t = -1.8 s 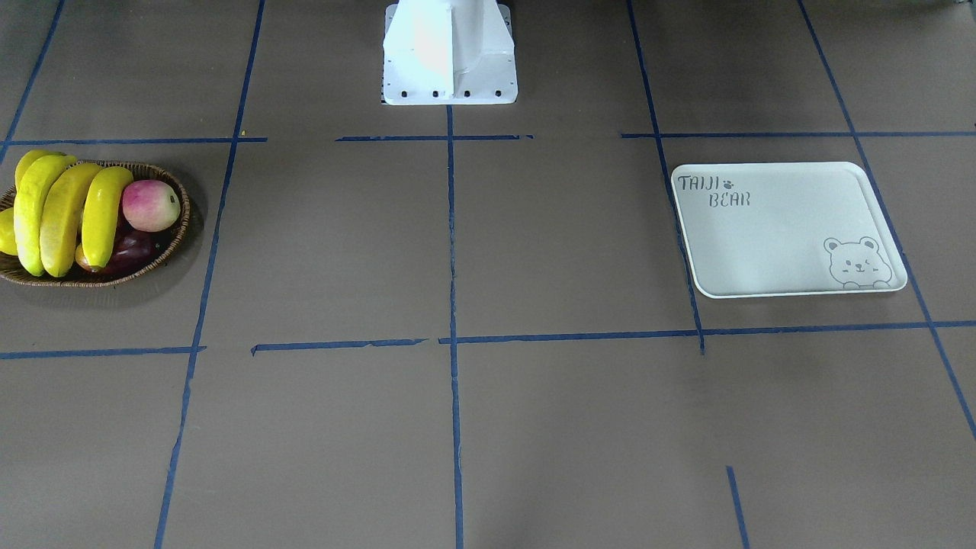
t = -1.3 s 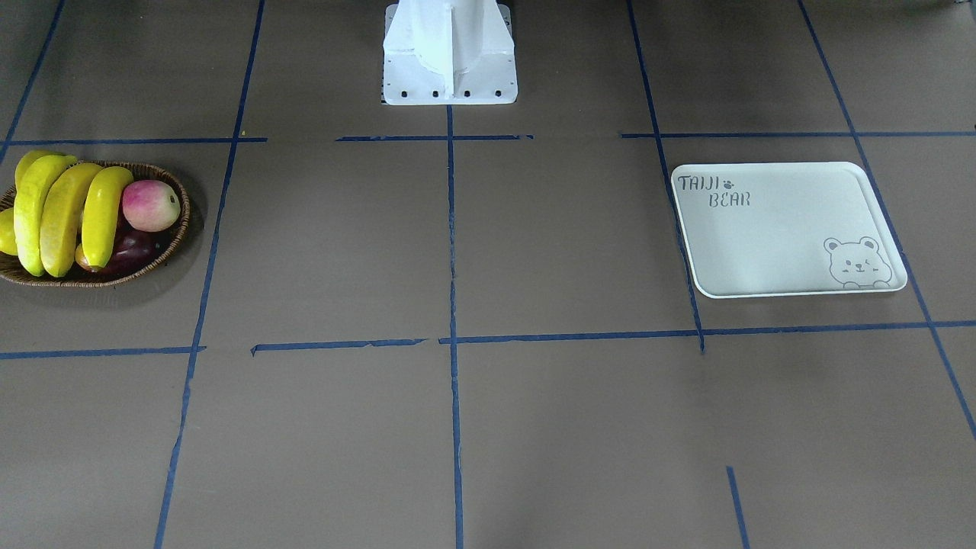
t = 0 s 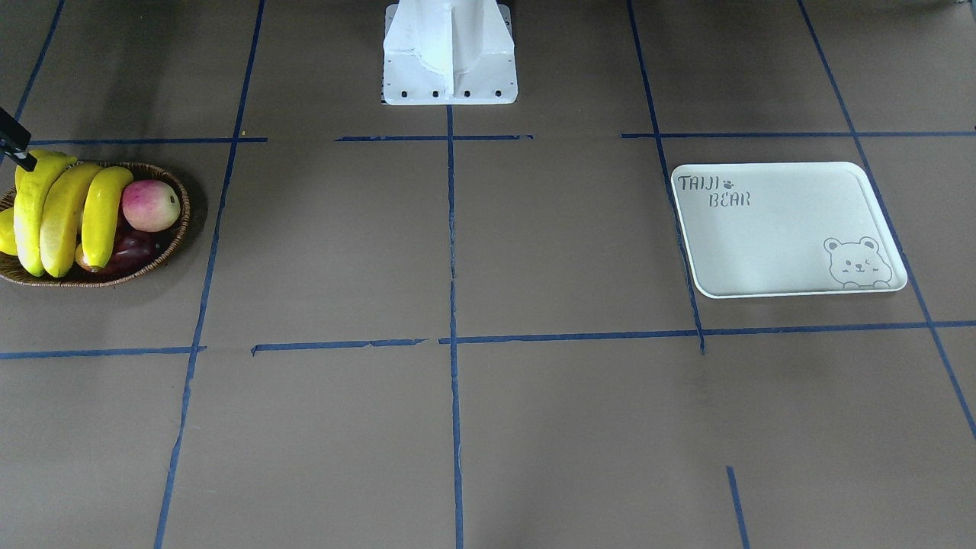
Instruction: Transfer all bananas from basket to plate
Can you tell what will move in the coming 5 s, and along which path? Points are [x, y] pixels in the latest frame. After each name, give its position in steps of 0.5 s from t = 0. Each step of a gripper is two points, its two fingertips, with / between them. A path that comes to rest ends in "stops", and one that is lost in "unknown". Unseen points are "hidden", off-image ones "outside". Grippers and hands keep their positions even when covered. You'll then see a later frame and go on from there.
slender yellow banana: [34, 210] [34, 210] [34, 210] [31, 211] [27, 213] [22, 214] [21, 211] [67, 198] [126, 187] [270, 179] [366, 166]
robot's left gripper: outside outside outside outside outside outside outside outside/[966, 142] outside/[960, 172] [949, 197]/[894, 179] [771, 177]/[729, 172]
robot's right gripper: [34, 167]/outside [52, 181]/[2, 180] [54, 186]/[8, 184] [52, 188]/[11, 186] [44, 189]/[21, 188] [44, 189]/[21, 188] [27, 178]/[3, 177] [42, 155]/[19, 158] [134, 148]/[113, 158] [284, 142]/[264, 153] [384, 120]/[364, 132]

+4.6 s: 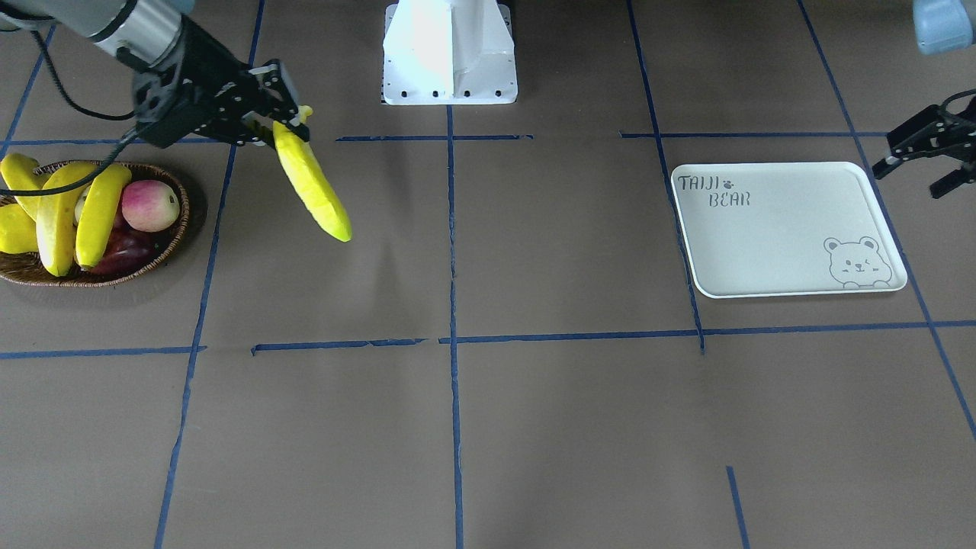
slender yellow banana: [310, 177] [387, 162] [464, 147] [497, 143] [510, 140] [513, 136] [515, 133] [516, 131] [532, 134] [650, 167] [756, 197]
robot's left gripper: [905, 194]/[854, 177] [725, 169]/[686, 169] [592, 144]/[555, 154] [546, 134]/[509, 147] [531, 139]/[494, 152] [521, 142]/[494, 153] [515, 145]/[495, 153] [512, 147]/[498, 153] [525, 156]/[513, 162] [628, 199]/[617, 206] [756, 216]/[745, 224]
robot's right gripper: [322, 136]/[302, 147] [406, 114]/[385, 126] [468, 99]/[448, 112] [502, 104]/[484, 119] [511, 97]/[492, 112] [517, 92]/[498, 106] [520, 88]/[501, 102] [521, 87]/[501, 102] [520, 71]/[472, 108] [454, 129]/[404, 152] [365, 175]/[308, 189]

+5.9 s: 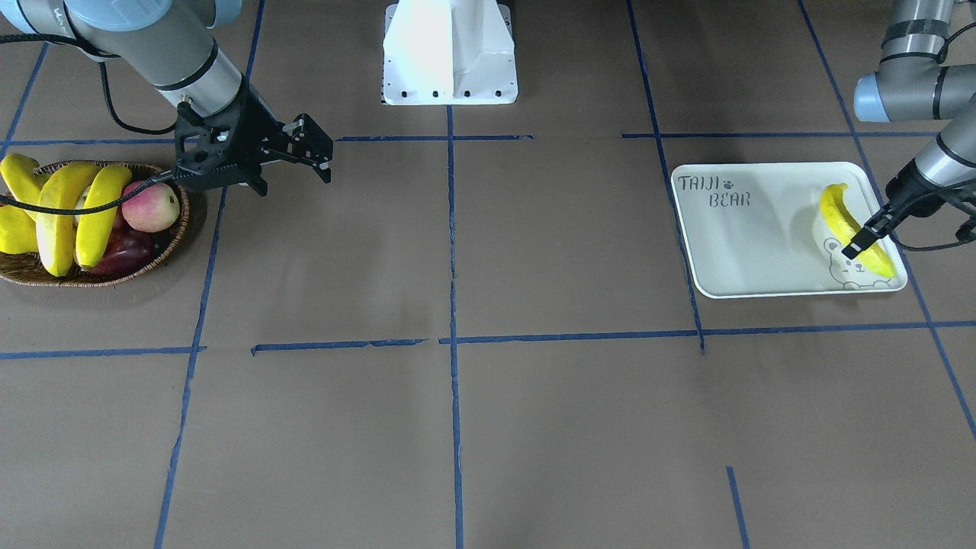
short yellow banana: [99, 214] [99, 214] [99, 214] [99, 214] [99, 214] [99, 214] [99, 213] [100, 212] [102, 206] [106, 194] [153, 183]
robot's left gripper: [859, 248]/[851, 255] [888, 237]/[868, 256] [889, 228]/[870, 242] [887, 227]/[868, 240] [887, 227]/[868, 239] [887, 226]/[868, 239] [886, 226]/[867, 239] [887, 225]/[868, 237] [887, 225]/[868, 237] [885, 225]/[866, 237] [842, 228]/[820, 232]
robot's right gripper: [327, 180]/[269, 193] [317, 181]/[259, 193] [221, 170]/[161, 183] [150, 183]/[87, 188] [134, 190]/[86, 193] [131, 189]/[84, 191] [124, 187]/[78, 188] [127, 187]/[90, 188] [126, 186]/[96, 188] [133, 162]/[106, 164] [199, 143]/[173, 149]

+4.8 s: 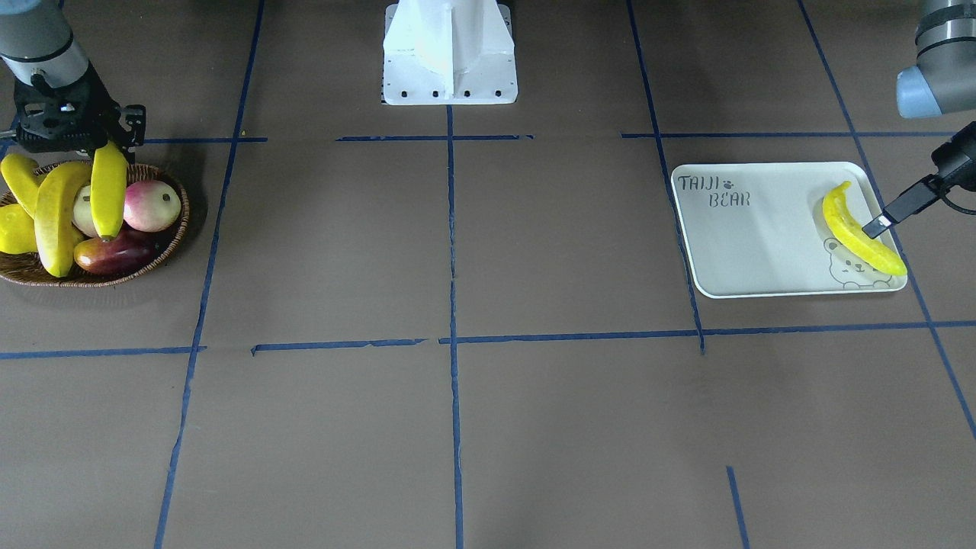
short yellow banana: [108, 188] [209, 178] [296, 175] [374, 176] [451, 177] [471, 172] [473, 169] [474, 167] [474, 166] [518, 185] [576, 205]
robot's left gripper: [869, 226]/[848, 233] [794, 232]/[771, 234] [655, 230]/[626, 225] [544, 209]/[510, 196] [489, 191]/[454, 176] [484, 190]/[449, 179] [476, 181]/[440, 170] [466, 182]/[440, 174] [462, 186]/[449, 182] [479, 195]/[467, 192] [576, 232]/[566, 234]
robot's right gripper: [162, 143]/[135, 148] [262, 145]/[236, 152] [365, 138]/[342, 149] [449, 151]/[429, 165] [490, 147]/[471, 160] [495, 140]/[476, 154] [495, 139]/[477, 152] [495, 139]/[477, 152] [499, 133]/[474, 151] [500, 117]/[457, 148] [454, 155]/[409, 176]

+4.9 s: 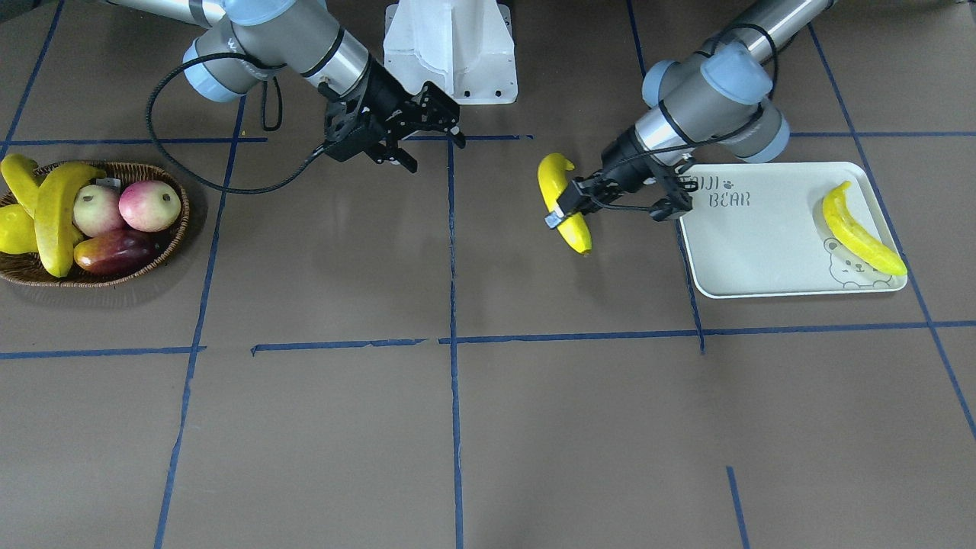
short yellow banana: [561, 203] [654, 214] [747, 226] [823, 235] [829, 236] stops
robot's left gripper: [554, 225]/[543, 226] [697, 257]/[690, 263] [802, 261]/[795, 269] [846, 255]/[836, 265] [879, 238]/[860, 260] [827, 212]/[801, 231] [728, 190]/[691, 199] [710, 188]/[673, 195] stops
robot's right gripper: [468, 145]/[424, 169] [396, 188]/[347, 200] [383, 192]/[334, 202] [384, 192]/[334, 202] [383, 191]/[334, 202] [337, 198]/[287, 210] [214, 195]/[161, 209] [120, 182]/[61, 198] [87, 179]/[19, 188] [76, 179]/[12, 178] [96, 178]/[38, 175]

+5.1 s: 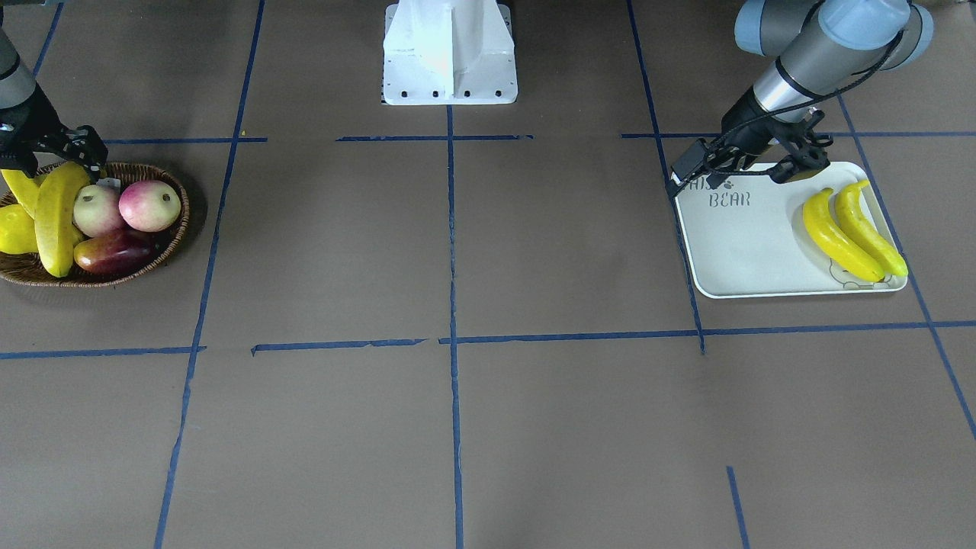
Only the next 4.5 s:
thick dark yellow banana: [58, 217] [55, 218] [53, 219] [52, 213] [52, 205] [106, 205] [212, 211] [297, 201] [377, 188] [456, 175]
robot's left gripper: [706, 188]/[669, 194] [707, 187]/[669, 194] [707, 187]/[669, 194] [707, 186]/[669, 193] [708, 185]/[670, 192] [705, 185]/[667, 191] [688, 186]/[650, 190] [622, 177]/[585, 184] [552, 160]/[517, 170] [514, 157]/[481, 170]
robot's right gripper: [98, 178]/[40, 175] [102, 180]/[50, 178] [91, 185]/[50, 183] [85, 187]/[58, 185] [82, 175]/[54, 174] [105, 159]/[77, 160] [208, 169]/[183, 176] [349, 171]/[326, 180] [433, 146]/[411, 158] [463, 128]/[441, 141]

